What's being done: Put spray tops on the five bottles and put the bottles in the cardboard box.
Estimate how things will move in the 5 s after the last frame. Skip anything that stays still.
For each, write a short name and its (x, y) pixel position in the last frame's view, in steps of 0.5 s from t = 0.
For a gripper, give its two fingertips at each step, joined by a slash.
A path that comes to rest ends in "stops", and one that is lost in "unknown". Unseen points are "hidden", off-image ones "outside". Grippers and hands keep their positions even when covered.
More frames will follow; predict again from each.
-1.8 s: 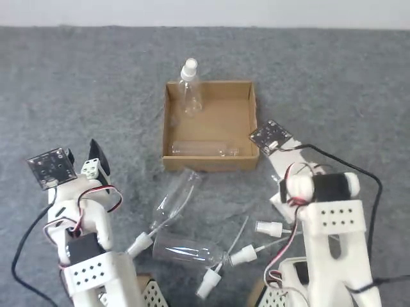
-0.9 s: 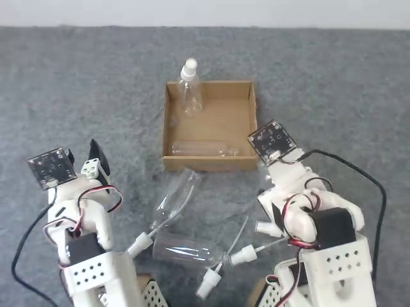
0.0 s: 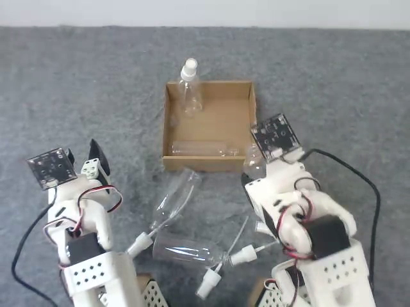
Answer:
clear plastic bottle: (260, 170) (270, 175) (306, 166) (350, 165) (354, 165) (360, 167) (367, 168) (371, 170) stops
left gripper: (69, 148)/(93, 139) (69, 148)/(93, 139) (77, 146)/(101, 138) (151, 154)/(176, 153) (209, 188)/(231, 198) (230, 199)/(247, 215) (251, 209)/(263, 232) (264, 217)/(273, 242) (264, 220)/(272, 243) (264, 221)/(271, 243) (257, 211)/(266, 233)
right gripper: (243, 173)/(275, 160) (250, 174)/(284, 161) (286, 157)/(323, 157) (333, 148)/(370, 162) (336, 148)/(372, 163) (344, 149)/(379, 166) (351, 150)/(386, 168) (356, 152)/(390, 170) stops

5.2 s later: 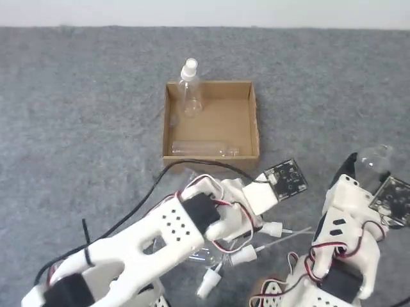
clear plastic bottle: (371, 170) (397, 180) (399, 181) (400, 181) (400, 181) (400, 181) (398, 180) (394, 176) (392, 175) (388, 173) (383, 170)
white spray top with curved tube: (278, 229) (278, 229) (283, 222) (284, 210) (282, 196) (273, 181) (248, 151) (215, 127) (151, 109) (100, 120) (60, 140)
white spray top with straight tube: (253, 251) (253, 251) (250, 246) (246, 240) (242, 237) (244, 237) (251, 235) stops
left gripper: (252, 205)/(263, 226) (250, 216)/(259, 236) (262, 218)/(268, 231) (268, 212)/(273, 222) (265, 200)/(271, 209) (256, 185)/(262, 195) (232, 160)/(240, 168) (201, 141)/(211, 147) (142, 127)/(155, 130) (98, 138)/(110, 138) (65, 157)/(76, 152)
right gripper: (356, 152)/(389, 171) (387, 159)/(409, 184) (390, 159)/(409, 184) (391, 159)/(409, 185) (391, 159)/(409, 185) (391, 158)/(409, 184) (389, 157)/(409, 183) (383, 155)/(409, 180) (380, 154)/(409, 178) (375, 153)/(405, 176) (368, 152)/(400, 172)

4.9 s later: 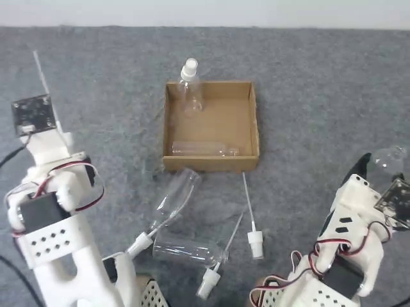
clear plastic bottle: (384, 171) (377, 168) (375, 166) (375, 166) (375, 166) (375, 166) (371, 164) (363, 163) (350, 162) (343, 161) (342, 161)
white spray top with curved tube: (63, 134) (51, 164) (50, 166) (44, 168) (73, 174) stops
left gripper: (67, 152)/(78, 148) (60, 178)/(69, 171) (59, 176)/(67, 169) (54, 176)/(63, 168) (63, 177)/(95, 152) (61, 177)/(75, 166) (50, 169)/(60, 163) (37, 160)/(47, 154) (28, 150)/(39, 144) (27, 139)/(38, 134) (38, 143)/(49, 141)
right gripper: (370, 153)/(402, 173) (363, 150)/(395, 169) (360, 149)/(393, 168) (360, 149)/(393, 167) (359, 149)/(393, 166) (359, 149)/(393, 166) (356, 148)/(389, 165) (347, 149)/(380, 163) (334, 148)/(368, 160) (327, 149)/(361, 158) (326, 149)/(360, 159)

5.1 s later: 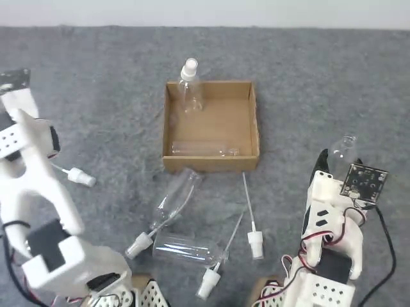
white spray top with curved tube: (73, 174) (73, 174) (71, 176) (70, 183) (70, 196) (70, 205) (70, 205) (70, 205) (70, 206) (70, 201) (66, 189)
left gripper: (40, 145)/(52, 143) (58, 152)/(70, 152) (56, 162)/(68, 164) (54, 173)/(65, 176) (50, 184)/(61, 189) (48, 190)/(59, 198) (56, 183)/(72, 198) (70, 189)/(83, 206) (80, 197)/(89, 210) (81, 196)/(89, 206) (75, 183)/(83, 193)

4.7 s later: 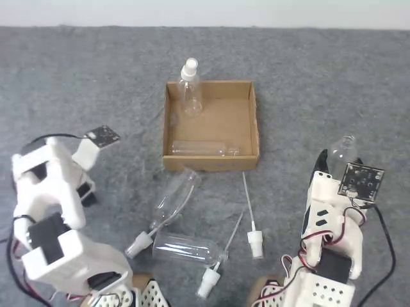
clear plastic bottle: (341, 161) (341, 161) (341, 161) (340, 161) (335, 160) (325, 161) (308, 161) (285, 166) (263, 174) (243, 180) (222, 187)
white spray top with curved tube: (69, 198) (64, 183) (61, 173) hidden hidden (102, 122) (123, 115) (151, 109) (157, 114) (152, 124) (144, 135)
left gripper: (81, 193)/(88, 203) (72, 177)/(79, 186) (61, 164)/(69, 172) (56, 151)/(66, 156) (63, 131)/(75, 132) (78, 107)/(94, 105) (107, 91)/(127, 87) (136, 82)/(157, 81) (140, 86)/(161, 87) (130, 99)/(152, 100) (118, 113)/(140, 113)
right gripper: (326, 149)/(360, 158) (326, 149)/(360, 158) (326, 149)/(360, 158) (324, 149)/(358, 157) (319, 148)/(353, 155) (308, 150)/(342, 155) (290, 152)/(325, 153) (267, 160)/(301, 156) (245, 171)/(277, 161) (225, 183)/(255, 166) (206, 194)/(232, 171)

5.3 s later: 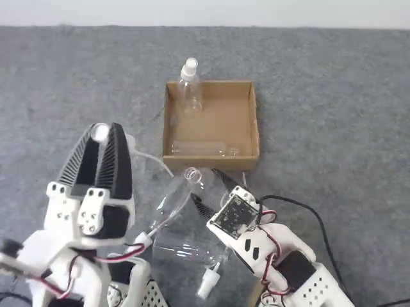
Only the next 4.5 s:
clear plastic bottle: (208, 189) (202, 189) (199, 189) (199, 189) (199, 189) (200, 188) (203, 185) (208, 180) stops
white spray top with curved tube: (122, 143) (128, 144) (124, 146) (123, 147) (128, 145) (135, 143) (150, 145) (178, 153) (189, 159) (198, 164)
left gripper: (92, 124)/(115, 123) (100, 124)/(122, 122) (94, 127)/(115, 126) (91, 128)/(113, 127) (100, 125)/(121, 124) (109, 123)/(131, 122) (127, 124)/(147, 124) (159, 131)/(178, 135) (174, 137)/(193, 142) (188, 141)/(206, 147)
right gripper: (191, 193)/(213, 169) (182, 194)/(204, 167) (179, 194)/(201, 167) (179, 194)/(201, 167) (179, 194)/(201, 167) (180, 193)/(202, 166) (182, 189)/(205, 164) (188, 184)/(211, 159) stops

